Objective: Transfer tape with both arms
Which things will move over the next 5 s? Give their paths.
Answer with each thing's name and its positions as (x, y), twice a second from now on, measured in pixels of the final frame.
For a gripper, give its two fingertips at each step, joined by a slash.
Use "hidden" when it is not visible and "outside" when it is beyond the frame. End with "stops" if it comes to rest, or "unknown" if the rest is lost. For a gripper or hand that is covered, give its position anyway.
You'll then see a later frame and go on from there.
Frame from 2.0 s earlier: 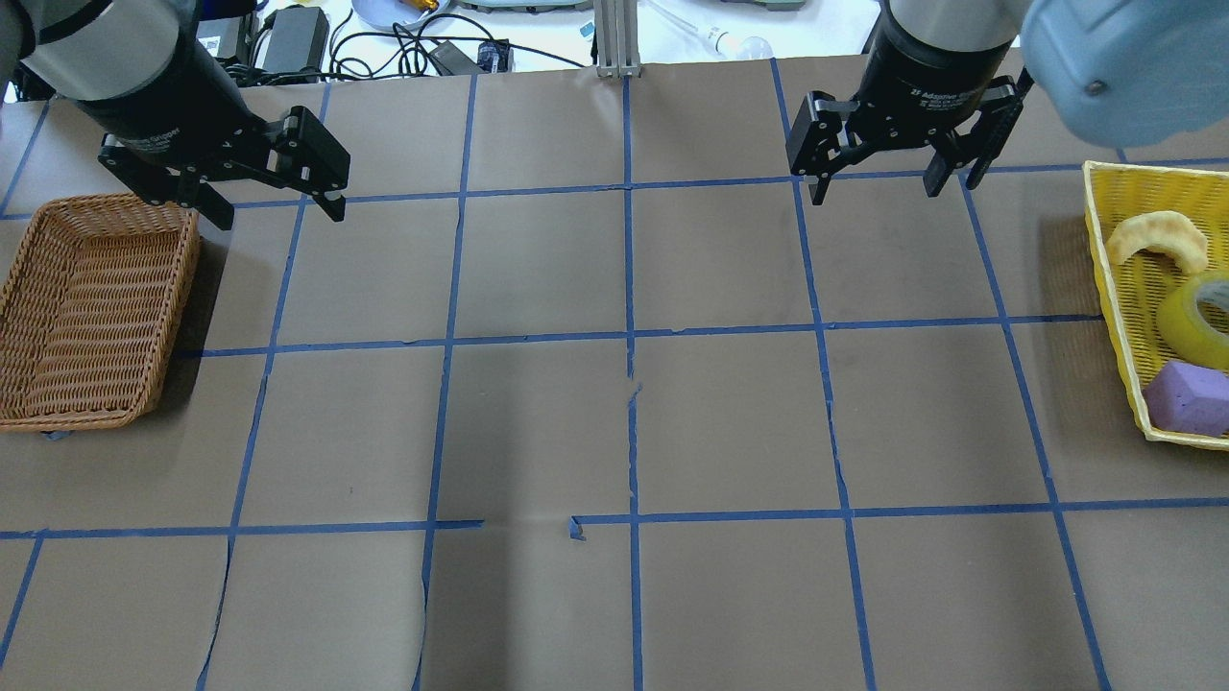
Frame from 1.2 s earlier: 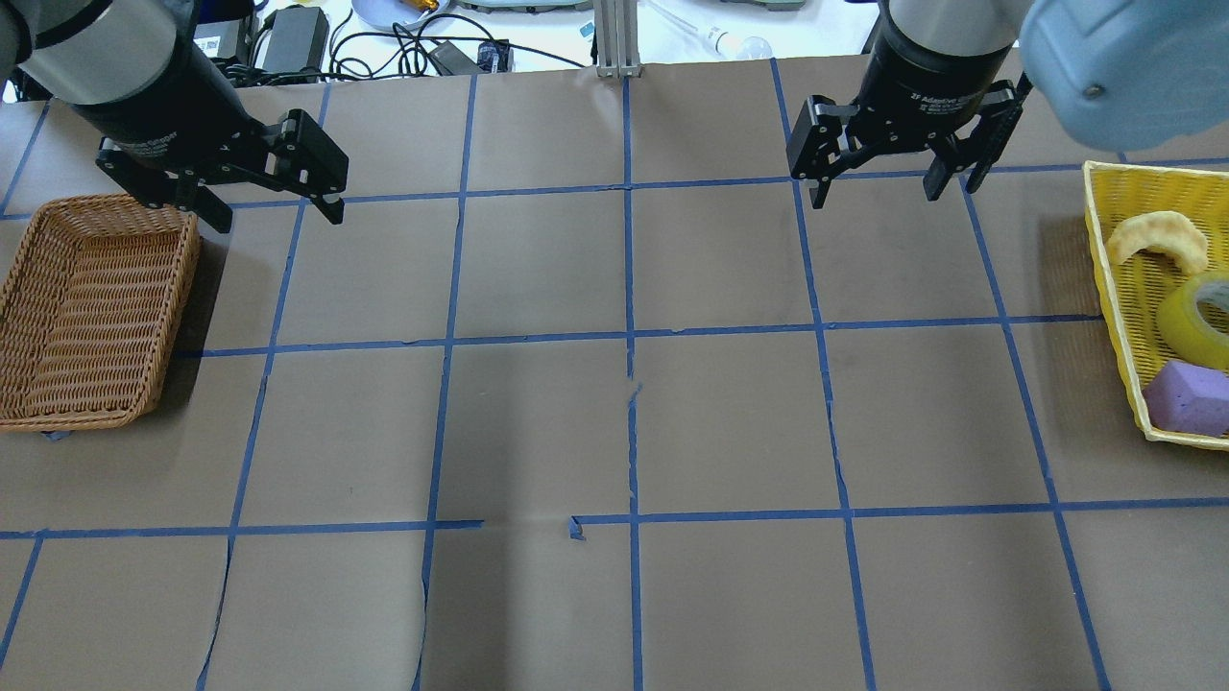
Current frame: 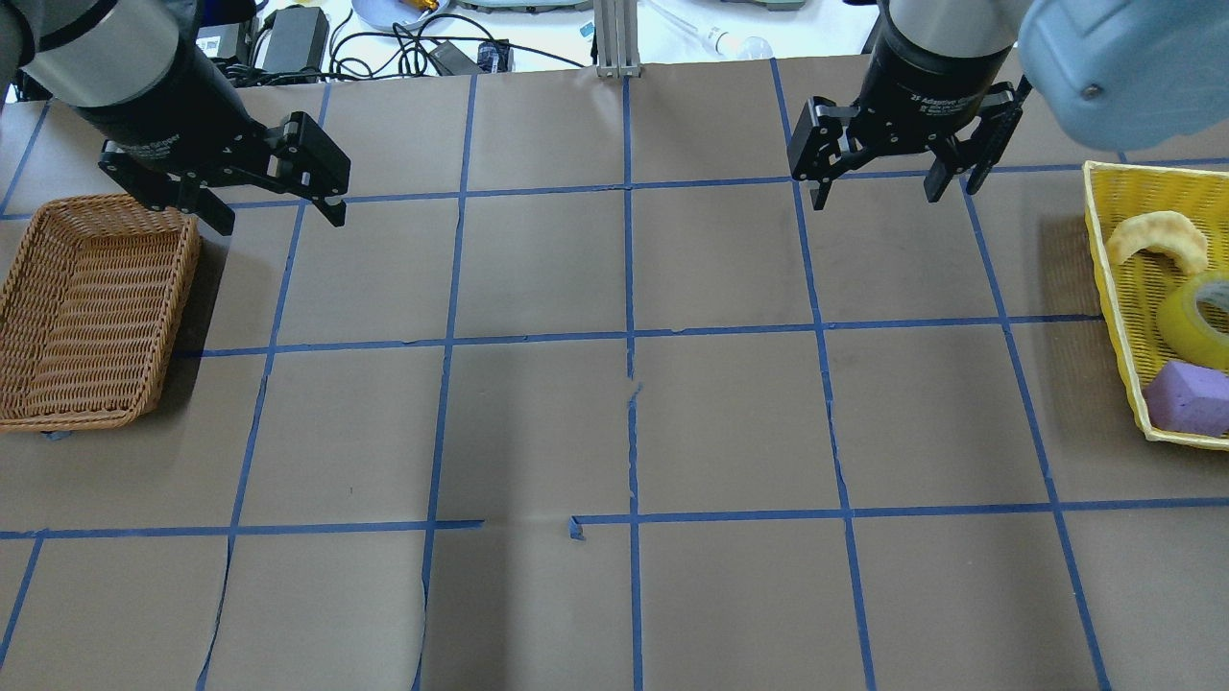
robot's right gripper: (819, 202)/(924, 195) (817, 202)/(921, 195) (839, 206)/(942, 200) (1008, 166)/(1101, 165) (1109, 193)/(1190, 191) (1139, 241)/(1220, 238) (1161, 286)/outside (1178, 300)/(1223, 299) (1181, 307)/(1199, 307) stops

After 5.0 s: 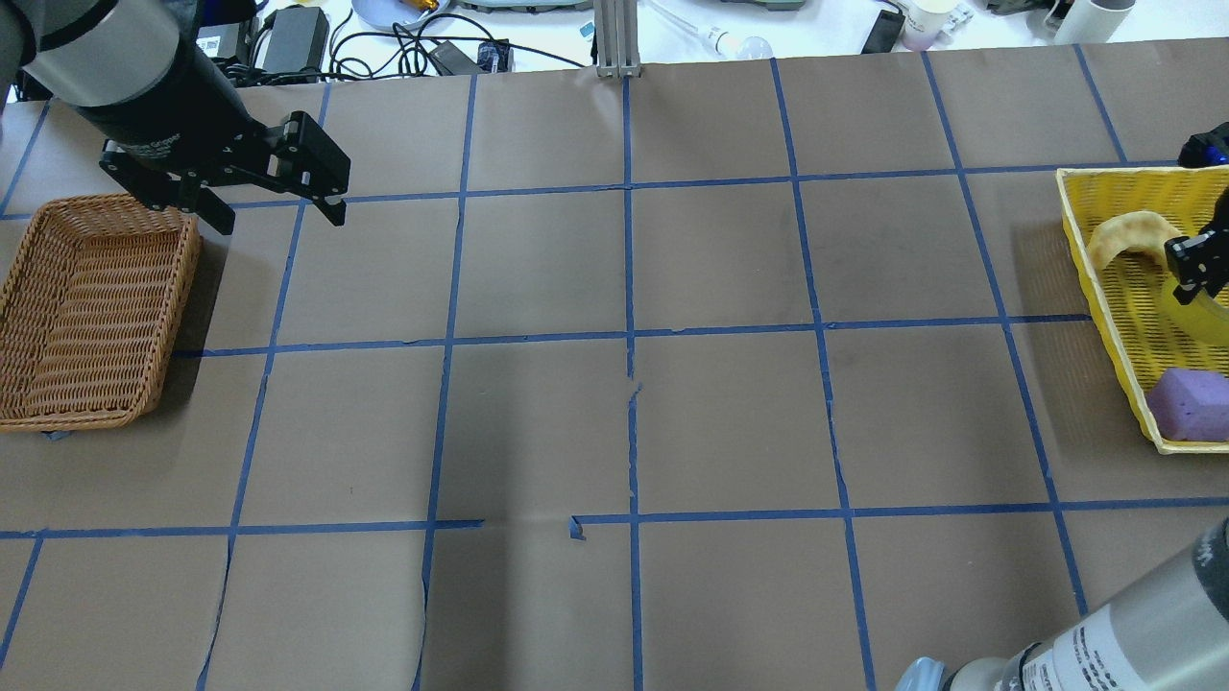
yellow tape roll: (1204, 305) (1112, 256) (942, 225) (740, 269) (638, 298) (624, 305) stops
robot's left gripper: (236, 226)/(338, 216) (237, 226)/(338, 215) (238, 226)/(339, 216) (240, 226)/(341, 216) (242, 226)/(342, 216) (243, 226)/(342, 217) (278, 234)/(369, 223) (391, 273)/(459, 245) (527, 298)/(585, 257) (553, 322)/(608, 284) (567, 335)/(606, 311)
robot's right gripper: (1183, 298)/(1200, 296) (1139, 232)/(1158, 229) (880, 215)/(898, 215) (677, 271)/(693, 273) (589, 292)/(604, 294) (580, 291)/(607, 293) (627, 232)/(702, 235) (735, 213)/(825, 207) (751, 218)/(841, 205) (757, 220)/(848, 208) (810, 208)/(905, 201)

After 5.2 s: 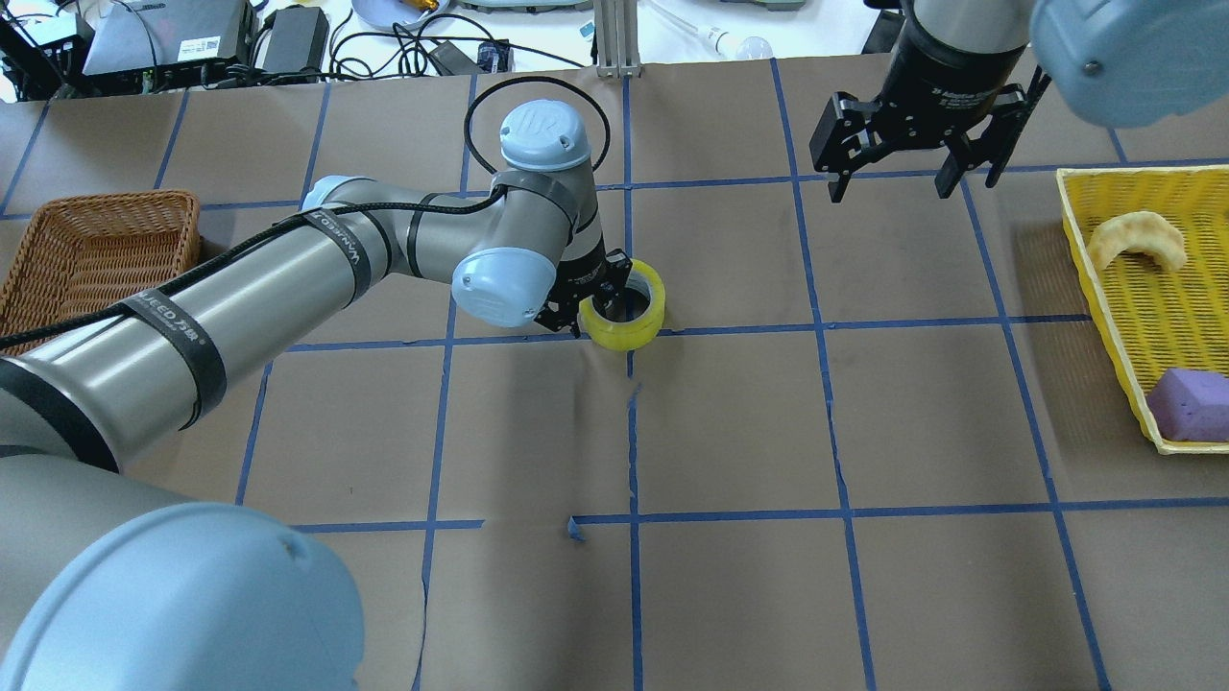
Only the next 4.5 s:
yellow tape roll: (622, 303) (594, 269) (414, 232) (218, 240) (101, 264) (108, 292) stops
robot's left gripper: (569, 333)/(605, 312) (555, 281)/(570, 276) (384, 222)/(400, 222) (174, 230)/(189, 233) (67, 243)/(79, 249) (50, 276)/(79, 288) (23, 248)/(73, 270) (87, 206)/(157, 216) (217, 187)/(313, 186) (268, 188)/(369, 186)
robot's right gripper: (836, 196)/(935, 192) (855, 204)/(959, 202) (860, 207)/(964, 203) stops

